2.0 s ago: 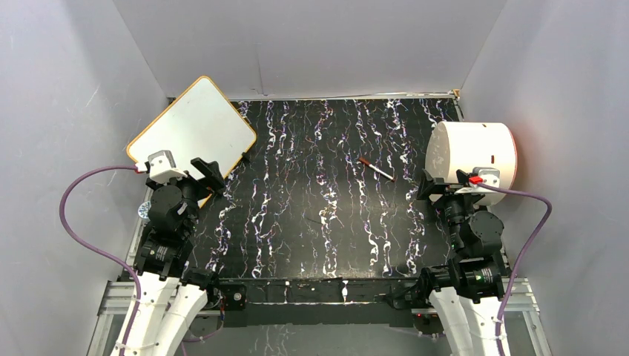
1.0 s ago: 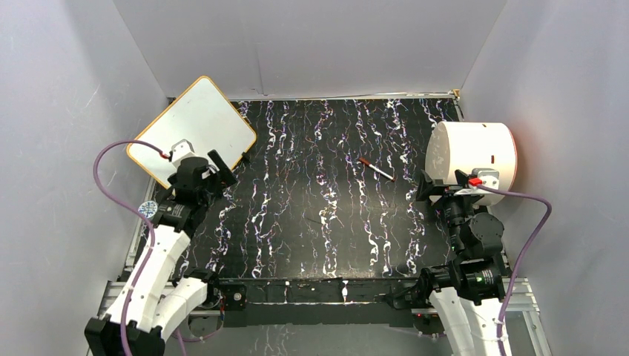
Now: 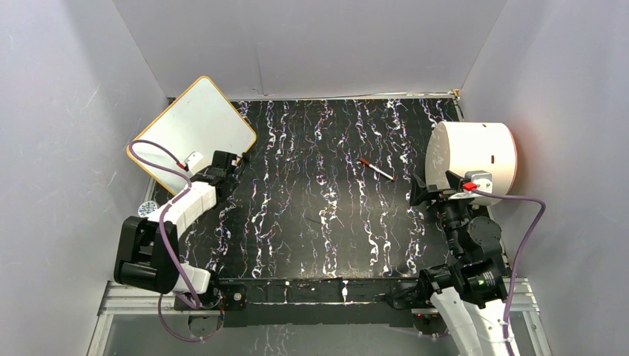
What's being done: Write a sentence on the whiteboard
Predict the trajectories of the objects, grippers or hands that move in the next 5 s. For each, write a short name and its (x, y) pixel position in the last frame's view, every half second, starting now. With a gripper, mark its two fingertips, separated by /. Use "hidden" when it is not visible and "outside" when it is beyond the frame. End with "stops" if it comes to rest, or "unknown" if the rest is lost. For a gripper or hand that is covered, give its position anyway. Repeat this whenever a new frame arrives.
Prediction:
yellow-framed whiteboard: (194, 144) (194, 144) (194, 144) (194, 143) (228, 138) (269, 144) (289, 151) (291, 154) stops
robot's left gripper: (213, 198)/(224, 186) (214, 193)/(221, 185) (213, 196)/(218, 190) (216, 193)/(218, 191) (238, 192)/(241, 190) (268, 199)/(271, 198) (283, 208)/(287, 206) (285, 210)/(289, 209) (285, 219)/(296, 214) (268, 206)/(296, 200) (229, 167)/(261, 166)
robot's right gripper: (413, 173)/(446, 170) (412, 173)/(445, 170) (412, 173)/(444, 170) (411, 174)/(443, 171) (410, 174)/(442, 171) (410, 175)/(442, 171) (410, 175)/(442, 171) (411, 175)/(443, 171) (411, 175)/(443, 171) (396, 171)/(426, 165) (377, 165)/(403, 161)

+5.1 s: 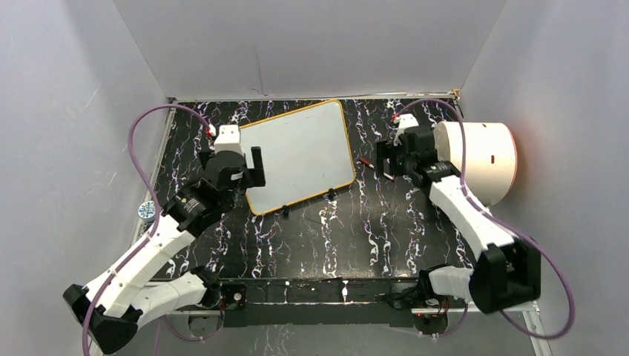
white marker pen: (377, 170) (377, 170) (378, 170) (377, 173) (374, 187) (348, 194) (320, 202) (316, 204) (315, 205) (313, 205) (318, 197)
red marker cap: (364, 161) (364, 161) (366, 160) (371, 159) (367, 172) (340, 178) (310, 187) (304, 189) (303, 190) (299, 192) (299, 185)
robot's left gripper: (225, 166)/(258, 164) (200, 172)/(233, 167) (200, 169)/(232, 164) (216, 170)/(247, 169) (242, 177)/(269, 177) (269, 183)/(289, 176) (289, 187)/(306, 178) (298, 184)/(307, 178) (304, 183)/(306, 182) (299, 188)/(301, 186) (298, 178)/(299, 176)
robot's right gripper: (376, 165)/(401, 161) (375, 168)/(392, 165) (374, 169)/(383, 167) (377, 172)/(377, 172) (372, 186)/(372, 186) (341, 197)/(342, 197) (319, 202)/(319, 201) (314, 202)/(314, 201) (312, 201)/(312, 201) (312, 206)/(322, 198) (313, 203)/(327, 193)

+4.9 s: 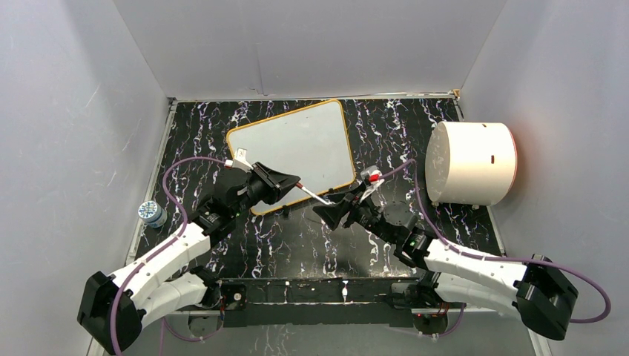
white marker pen: (317, 198) (318, 194) (319, 193) (319, 193) (320, 194) (320, 195) (321, 193) (327, 196) (332, 189) stops
red marker cap: (299, 186) (300, 183) (301, 183) (301, 183) (301, 183) (302, 183) (291, 174) (267, 151) hidden (201, 159) (209, 172)
robot's left gripper: (298, 179)/(299, 177) (300, 178)/(301, 175) (301, 177)/(302, 175) (302, 177)/(302, 175) (302, 178)/(302, 176) (302, 177)/(302, 175) (297, 174)/(297, 171) (271, 155)/(272, 152) (222, 132)/(226, 131) (195, 152)/(198, 151) (205, 175)/(208, 174)
robot's right gripper: (314, 205)/(328, 194) (311, 198)/(321, 189) (312, 194)/(318, 188) (313, 190)/(317, 187) (314, 192)/(316, 189) (315, 192)/(316, 191) (321, 194)/(322, 193) (328, 197)/(329, 196) (332, 189)/(334, 188) stops

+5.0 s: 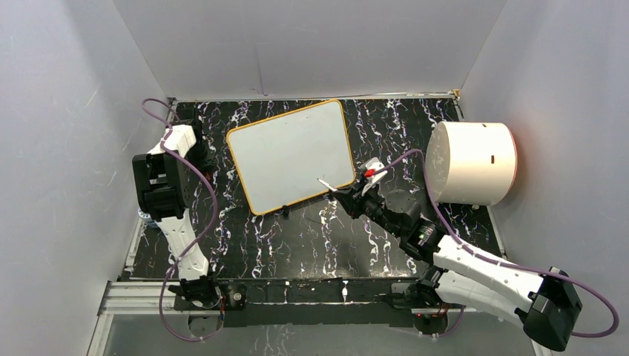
yellow-framed whiteboard: (293, 156) (293, 156) (293, 156) (293, 156) (293, 157) (294, 157) (306, 159) (321, 164) stops
white marker pen: (335, 191) (335, 190) (340, 187) (341, 187) (341, 187) (339, 189) (337, 189) (336, 186) (330, 181) (324, 180) (317, 179)
robot's left gripper: (206, 175)/(208, 174) (202, 174)/(214, 170) (188, 153)/(211, 143) (201, 134)/(222, 124) (230, 127)/(241, 123) (250, 134)/(252, 133) (263, 140)/(263, 141) (278, 147)/(280, 149) (268, 140)/(275, 143) (265, 146)/(269, 147) (264, 145)/(267, 145)
robot's right gripper: (334, 190)/(336, 189) (334, 189)/(336, 188) (340, 185)/(342, 184) (341, 187)/(343, 186) (340, 188)/(342, 187) (338, 189)/(340, 188) (336, 189)/(338, 187) (335, 186)/(337, 185) (329, 181)/(330, 179) (322, 181)/(324, 180) (315, 180)/(317, 179)

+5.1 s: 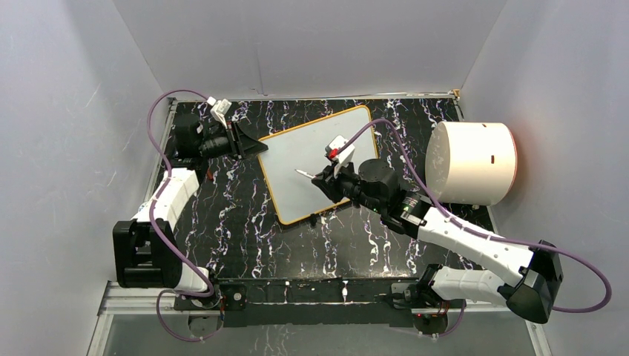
white marker pen: (314, 178) (309, 179) (301, 180) (299, 180) (293, 177) (289, 175) (292, 176) (294, 177) (290, 177) (285, 174) (284, 171)
robot's right gripper: (313, 178)/(314, 176) (307, 179)/(309, 177) (298, 179)/(300, 177) (298, 175)/(300, 174) (291, 174)/(293, 172) (291, 171)/(293, 169) (294, 171)/(296, 169) (296, 173)/(298, 171) (291, 174)/(293, 172) (287, 170)/(289, 168) (286, 170)/(288, 168)

